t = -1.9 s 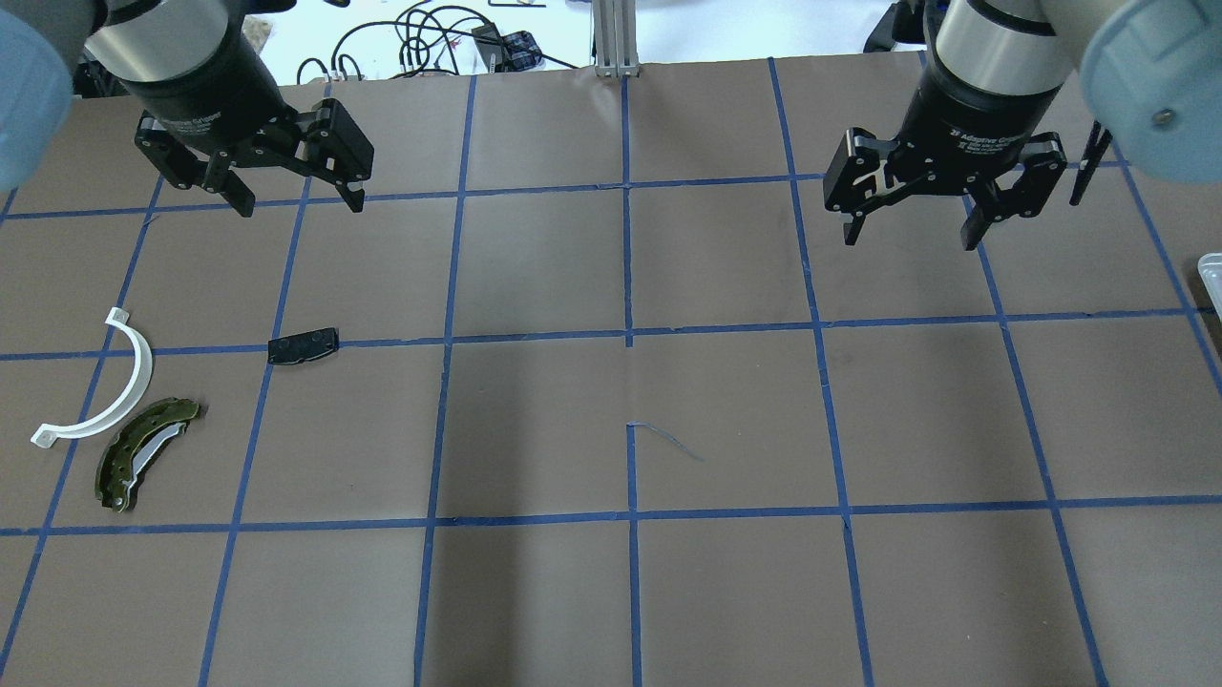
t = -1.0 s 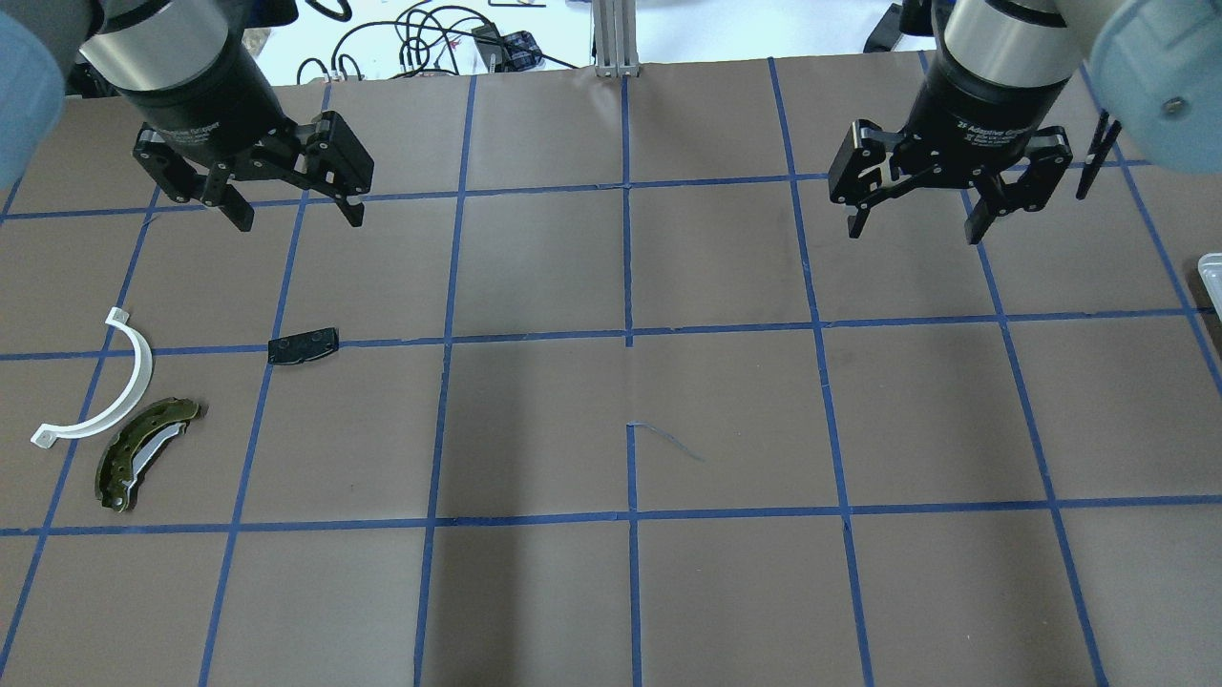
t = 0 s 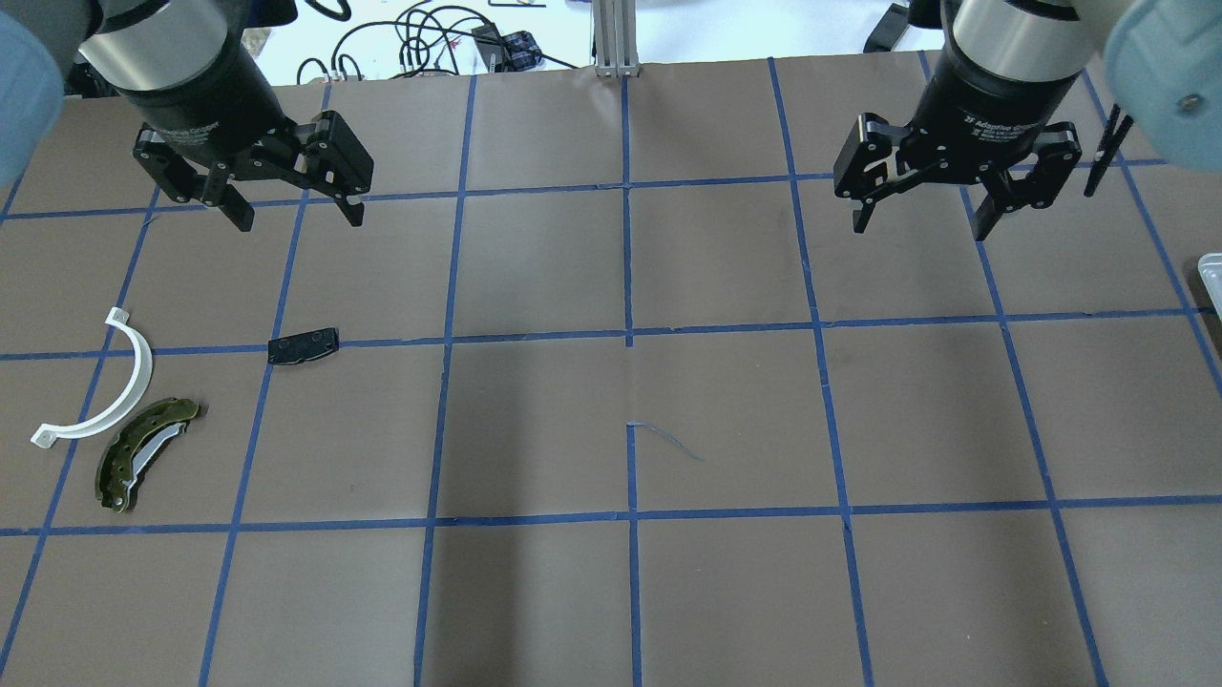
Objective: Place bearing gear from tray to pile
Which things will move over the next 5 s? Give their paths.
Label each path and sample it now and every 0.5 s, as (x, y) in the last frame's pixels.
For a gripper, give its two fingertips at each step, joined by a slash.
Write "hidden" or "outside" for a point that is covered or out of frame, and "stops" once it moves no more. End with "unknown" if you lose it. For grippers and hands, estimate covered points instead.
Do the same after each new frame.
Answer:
robot's right gripper: (862, 225)/(972, 233) (897, 219)/(1007, 227) (1044, 209)/(1151, 206) (1188, 215)/outside outside outside outside outside outside outside outside

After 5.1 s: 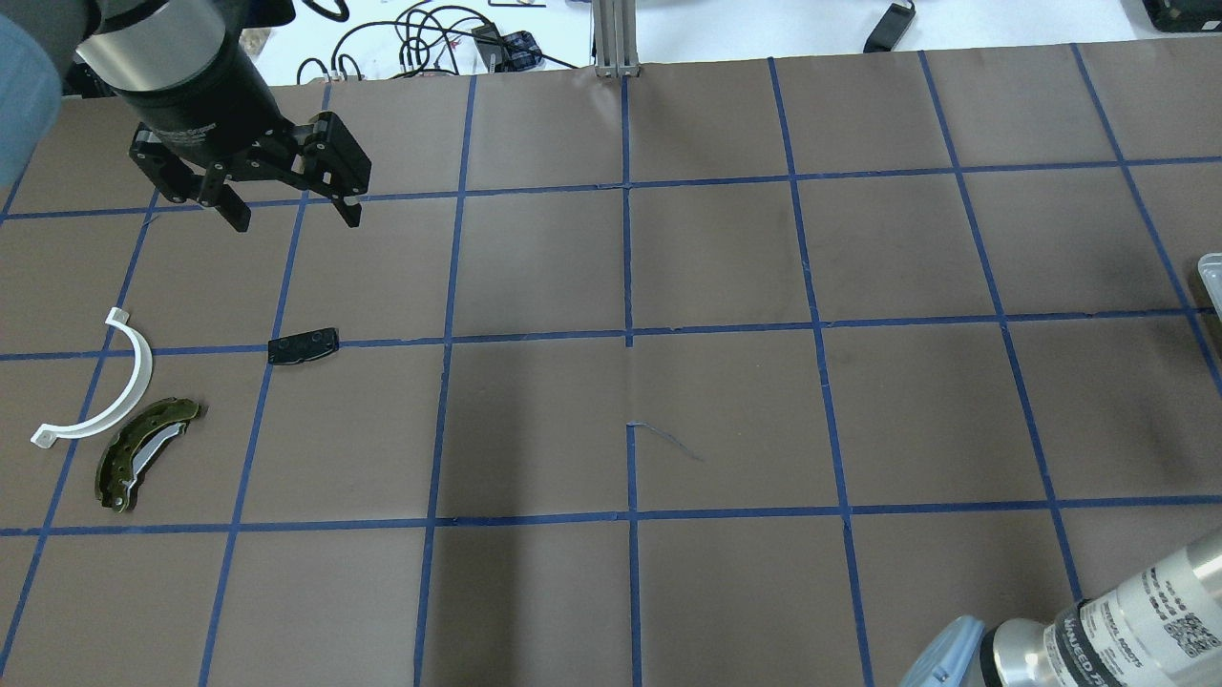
small black bearing gear: hidden hidden hidden hidden hidden (1123, 253) (906, 232) (740, 271) (614, 324) (591, 354) (577, 372)
robot's right gripper: outside outside outside outside outside (1127, 252)/(1143, 246) (909, 234)/(926, 230) (729, 274)/(746, 272) (610, 327)/(626, 326) (583, 368)/(600, 367) (572, 344)/(630, 343)

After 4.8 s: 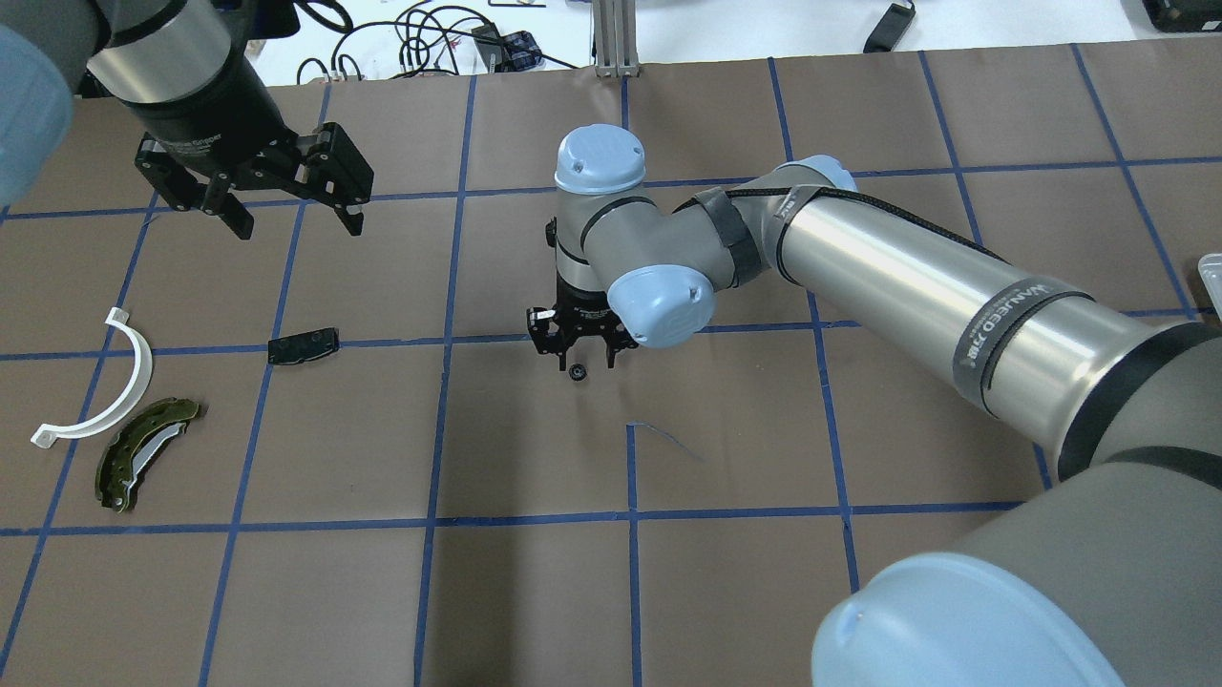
small black bearing gear: (577, 372) (577, 372) (577, 372) (577, 372) (577, 372) (577, 372) (577, 372) (577, 372) (574, 370) (511, 364) (394, 357)
robot's left gripper: (255, 231)/(356, 227) (277, 229)/(372, 223) (389, 267)/(468, 261) (508, 325)/(577, 321) (545, 370)/(611, 367) (552, 372)/(613, 369) (554, 365)/(608, 362) (550, 370)/(603, 367) (568, 368)/(586, 367) (528, 361)/(545, 360) (378, 359)/(395, 358)
robot's right gripper: (570, 363)/(609, 362) (631, 294)/(701, 297) (817, 231)/(891, 228) (1043, 231)/(1118, 215) (1220, 261)/outside outside outside outside outside outside outside

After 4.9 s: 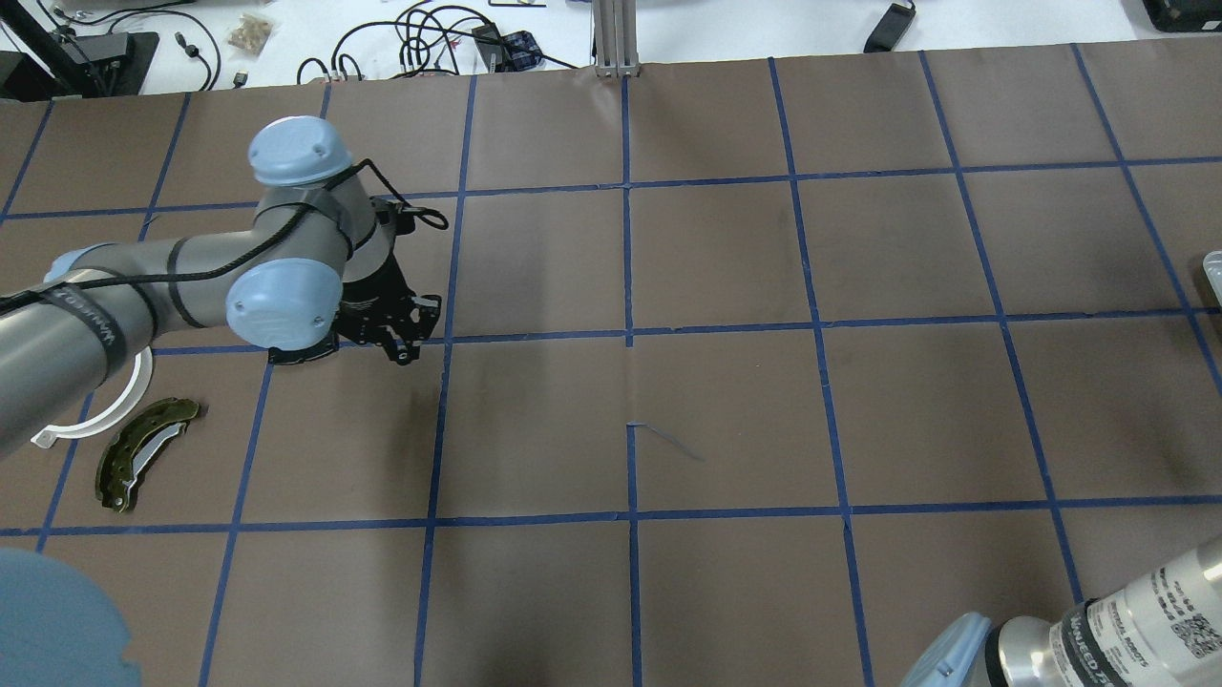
small black bearing gear: (403, 355) (327, 369) (252, 383) (246, 397) (252, 405) stops
small black bearing gear: hidden hidden (1067, 240) (942, 240) (781, 264) (617, 318) (559, 370) (551, 384) stops
robot's left gripper: (398, 355)/(415, 354) (256, 385)/(273, 386) (231, 384)/(248, 386) (227, 385)/(250, 387) (201, 376)/(264, 382) (200, 347)/(269, 351) (210, 270)/(299, 265) (290, 260)/(388, 263) (300, 261)/(398, 265) (341, 273)/(429, 276) (457, 326)/(529, 326)
robot's right gripper: outside outside (1111, 250)/(1128, 246) (940, 234)/(958, 234) (769, 261)/(788, 262) (612, 317)/(631, 319) (555, 370)/(573, 372) (540, 369)/(572, 372) (579, 308)/(648, 317) (730, 245)/(805, 253) (847, 218)/(938, 225)

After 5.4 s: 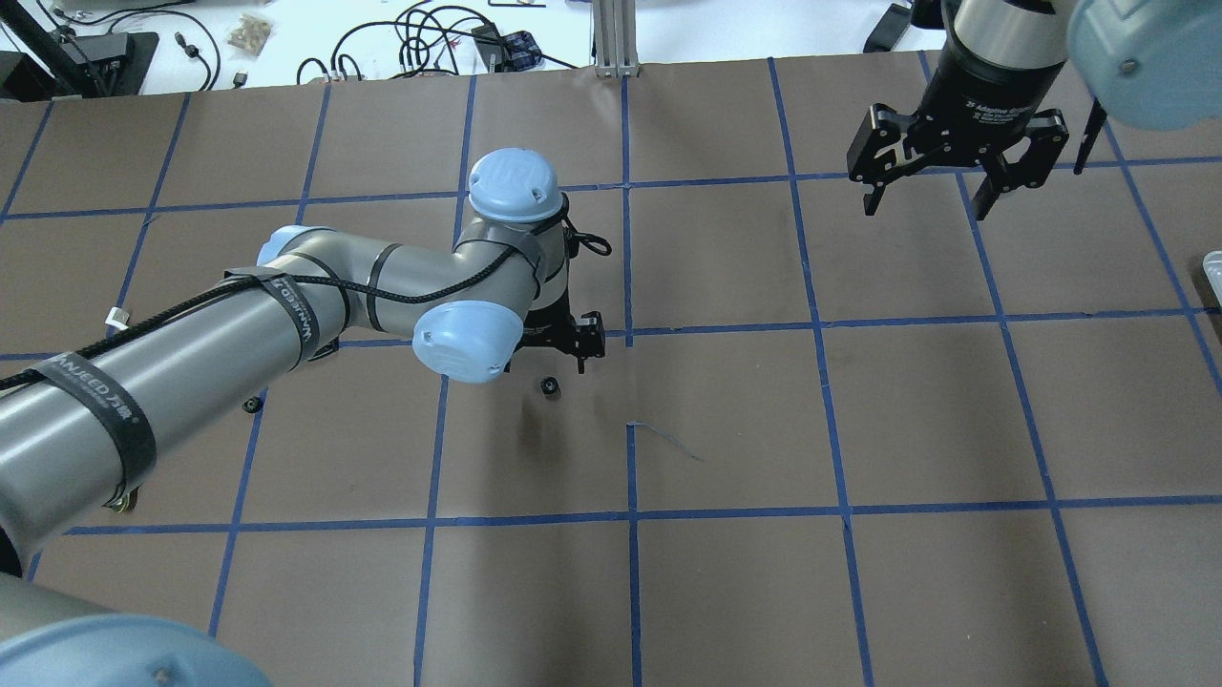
small black bearing gear: (550, 385) (550, 385) (550, 385) (549, 385) (534, 369) (435, 353) (294, 349) (227, 392) (224, 396) (234, 408) (235, 408)
robot's left gripper: (509, 364)/(576, 365) (526, 387)/(594, 388) (523, 382)/(589, 383) (525, 384)/(570, 383) (535, 373)/(553, 373) (445, 332)/(463, 331) (291, 351)/(308, 351) (219, 390)/(236, 391) (217, 394)/(233, 395) (207, 396)/(242, 398) (192, 369)/(255, 374)
robot's right gripper: (873, 208)/(973, 214) (869, 212)/(971, 216) (839, 225)/(941, 227) (843, 235)/(946, 236) (849, 233)/(955, 235) stops

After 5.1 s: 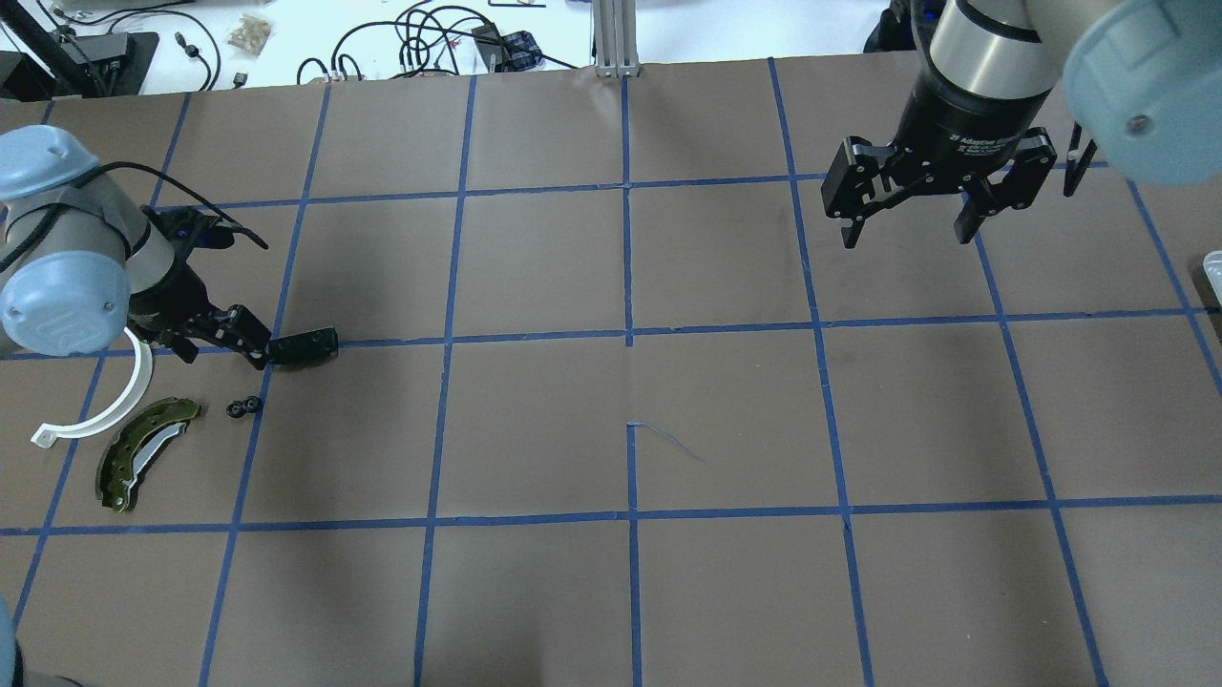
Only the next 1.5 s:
robot's left gripper: (197, 359)/(262, 365) (246, 269)/(331, 271) (306, 211)/(406, 215) (272, 233)/(377, 230)

